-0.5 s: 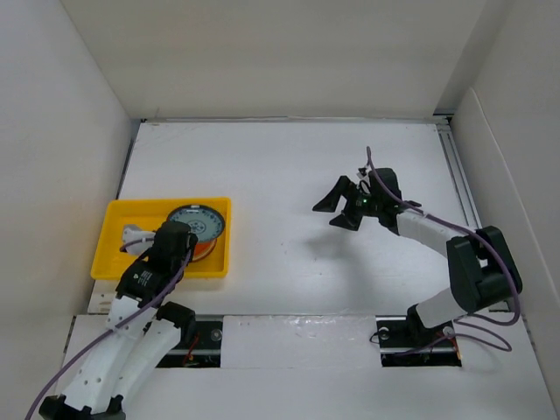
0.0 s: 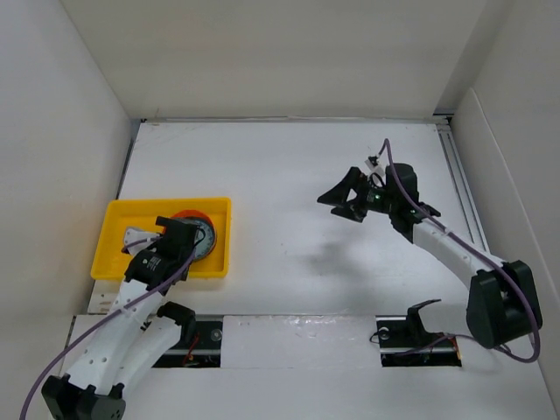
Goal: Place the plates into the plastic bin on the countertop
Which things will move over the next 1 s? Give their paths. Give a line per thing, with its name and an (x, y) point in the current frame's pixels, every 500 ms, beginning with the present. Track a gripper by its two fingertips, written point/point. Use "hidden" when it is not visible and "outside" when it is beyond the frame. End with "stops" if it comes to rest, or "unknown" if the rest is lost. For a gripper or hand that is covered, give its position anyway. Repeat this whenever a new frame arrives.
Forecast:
robot's left gripper: (182, 261)/(191, 228) (193, 221)/(214, 195) (164, 204)/(195, 193)
robot's right gripper: (318, 199)/(331, 210) (320, 202)/(339, 206) (386, 200)/(411, 200)

